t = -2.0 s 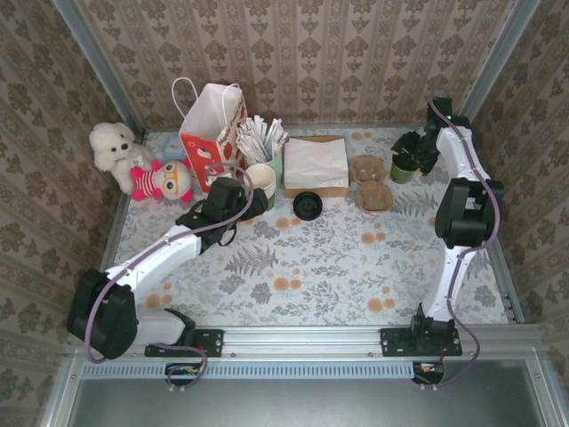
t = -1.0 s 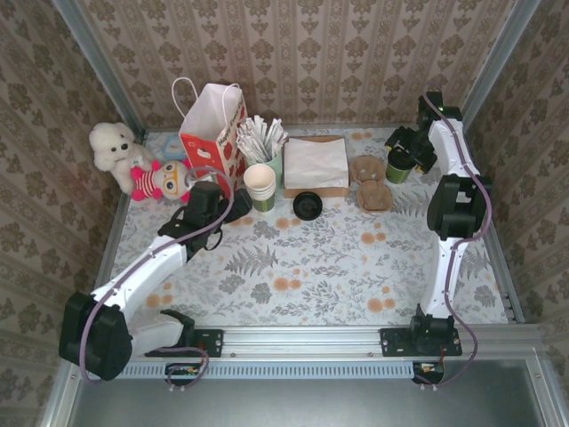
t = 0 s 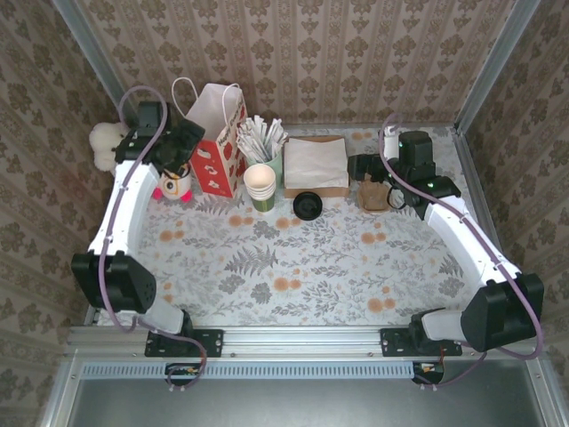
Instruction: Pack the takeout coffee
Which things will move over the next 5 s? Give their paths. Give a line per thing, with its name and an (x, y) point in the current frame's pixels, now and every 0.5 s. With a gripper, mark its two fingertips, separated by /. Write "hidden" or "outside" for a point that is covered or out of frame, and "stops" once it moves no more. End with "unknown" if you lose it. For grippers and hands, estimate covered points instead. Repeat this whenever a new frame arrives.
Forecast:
red and white paper bag: (214, 140) (214, 140) (219, 141) (206, 149) (195, 187) (208, 220) (247, 223) (267, 212) stops
brown cardboard cup carrier: (372, 184) (372, 184) (372, 184) (372, 184) (372, 184) (372, 184) (371, 184) (372, 187) (376, 202) (383, 217) (385, 219)
pink striped plush doll: (163, 181) (163, 181) (163, 182) (156, 190) (151, 191) (151, 188) stops
robot's left gripper: (185, 161)/(198, 136) (197, 152)/(204, 140) (192, 149)/(192, 149) (178, 163)/(178, 163) (153, 191)/(153, 191) (167, 223)/(167, 223) (207, 223)/(208, 223) (219, 211)/(226, 201) (199, 209)/(217, 184) (181, 211)/(202, 185) (182, 214)/(204, 189)
robot's right gripper: (352, 160)/(383, 157) (351, 156)/(382, 152) (353, 159)/(384, 156) (355, 166)/(386, 163) (358, 165)/(389, 164) (365, 171)/(396, 176) (364, 181)/(388, 199) (345, 187)/(368, 203) (348, 209)/(374, 222) (363, 228)/(392, 239) (376, 216)/(400, 237)

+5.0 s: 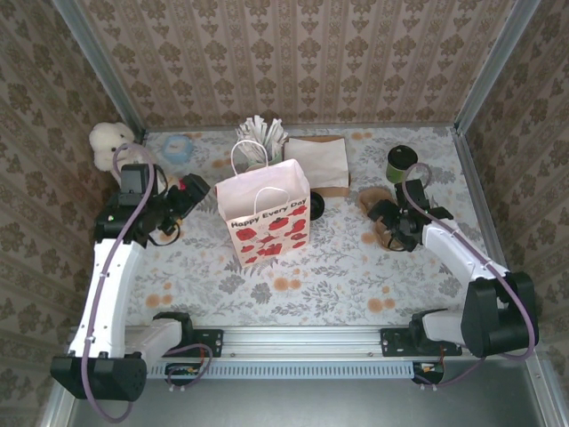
red and white paper bag: (266, 212) (266, 212) (266, 212) (266, 212) (266, 212) (266, 212) (292, 207) stops
brown cardboard cup carrier: (385, 219) (385, 218) (385, 218) (384, 217) (385, 212) (385, 198) (378, 178) (345, 147) (311, 146) (292, 162) (286, 174)
black plastic lid: (310, 206) (310, 206) (310, 206) (310, 206) (310, 206) (310, 206) (334, 206) stops
robot's left gripper: (182, 214)/(204, 189) (185, 213)/(207, 189) (183, 214)/(206, 190) (183, 218)/(206, 194) (184, 217)/(207, 194) (209, 210)/(232, 192) (248, 200)/(274, 189) (229, 180)/(258, 178) (226, 182)/(255, 174) (233, 190)/(258, 179) (242, 190)/(256, 184)
robot's right gripper: (376, 216)/(400, 237) (381, 214)/(398, 235) (375, 209)/(387, 230) (377, 216)/(384, 229) (380, 219)/(384, 226) (383, 206)/(388, 213) (376, 177)/(382, 182) (346, 142)/(351, 143) (299, 152)/(302, 154) (286, 166)/(289, 169) (284, 177)/(288, 181)

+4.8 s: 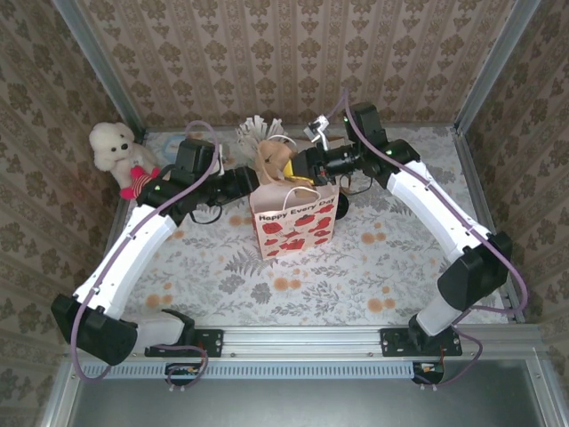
brown cardboard cup carrier: (286, 169) (284, 182) (286, 189) (287, 195) (287, 197) (286, 198) (286, 200) (285, 203) (285, 207) stops
robot's left gripper: (239, 190)/(256, 182) (246, 190)/(256, 186) (248, 191)/(256, 187) (246, 165)/(267, 170) (262, 137)/(269, 146) (275, 147)/(275, 150) (267, 132)/(267, 132) (271, 130)/(271, 130) (268, 130)/(272, 130) (246, 138)/(264, 154) (272, 167)/(282, 193)
robot's right gripper: (284, 174)/(288, 177) (286, 186)/(292, 189) (291, 192)/(299, 193) (294, 197)/(302, 196) (292, 197)/(300, 195) (290, 194)/(298, 194) (292, 195)/(300, 194) (290, 206)/(297, 204) (290, 212)/(297, 210) stops

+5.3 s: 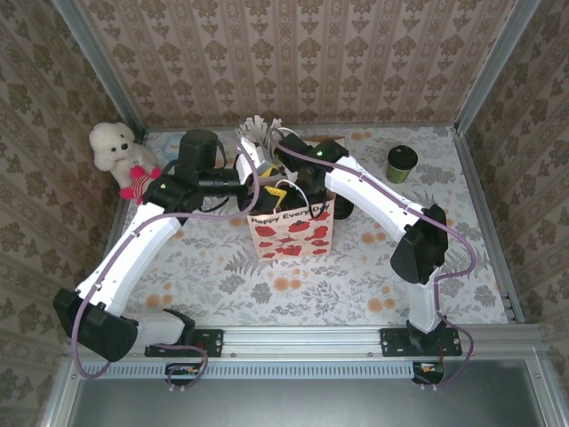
red and white paper bag: (291, 210) (289, 210) (288, 213) (288, 216) (287, 218) (288, 218) (290, 217) (293, 217) (292, 216) (289, 218) (287, 222)
brown cardboard cup carrier: (285, 212) (284, 212) (284, 213) (284, 217) (284, 221) (285, 223) (286, 224) (288, 226) (288, 226) (287, 228) (286, 232)
robot's left gripper: (278, 173)/(285, 194) (289, 194)/(289, 198) (291, 212)/(291, 214) (288, 222)/(286, 228) (292, 211)/(290, 226) (224, 143)/(251, 160) (234, 181)/(259, 184) (247, 197)/(256, 197) (253, 199)/(253, 199) (249, 198)/(252, 198) (248, 195)/(249, 195)
robot's right gripper: (288, 214)/(296, 213) (287, 215)/(294, 215) (284, 218)/(291, 218) (283, 219)/(291, 220) (282, 229)/(289, 228) (285, 232)/(292, 230) (288, 228)/(296, 225) (290, 232)/(297, 230) (289, 231)/(296, 229) (283, 234)/(300, 229) (273, 240)/(296, 223)

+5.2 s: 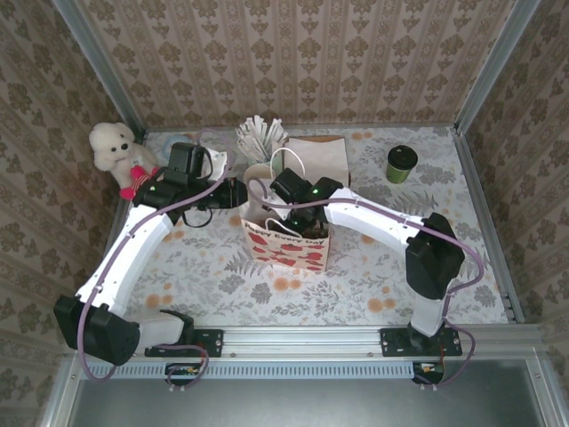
robot's right gripper: (279, 241)/(292, 227) (282, 247)/(290, 233) (282, 249)/(286, 231) (281, 247)/(281, 247) (283, 245)/(283, 245) (284, 249)/(284, 249) (282, 241)/(282, 241) (279, 253)/(281, 248) (278, 250)/(281, 240) (274, 257)/(278, 241) (275, 258)/(278, 240)

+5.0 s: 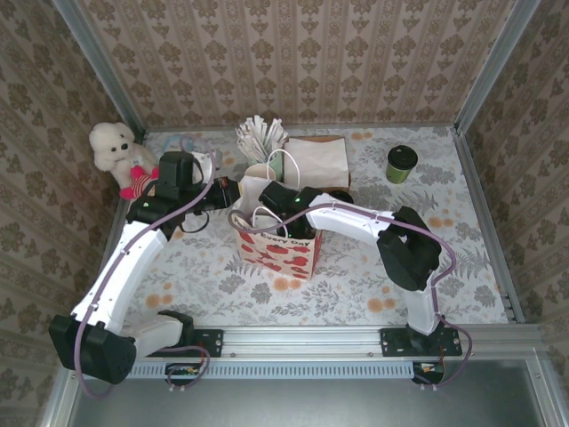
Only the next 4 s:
robot's right gripper: (275, 257)/(278, 240) (276, 254)/(280, 237) (276, 258)/(278, 240) (276, 256)/(279, 238) (275, 251)/(278, 233) (266, 247)/(272, 220) (262, 232)/(271, 197) (304, 182)/(337, 167) (300, 193)/(318, 174)

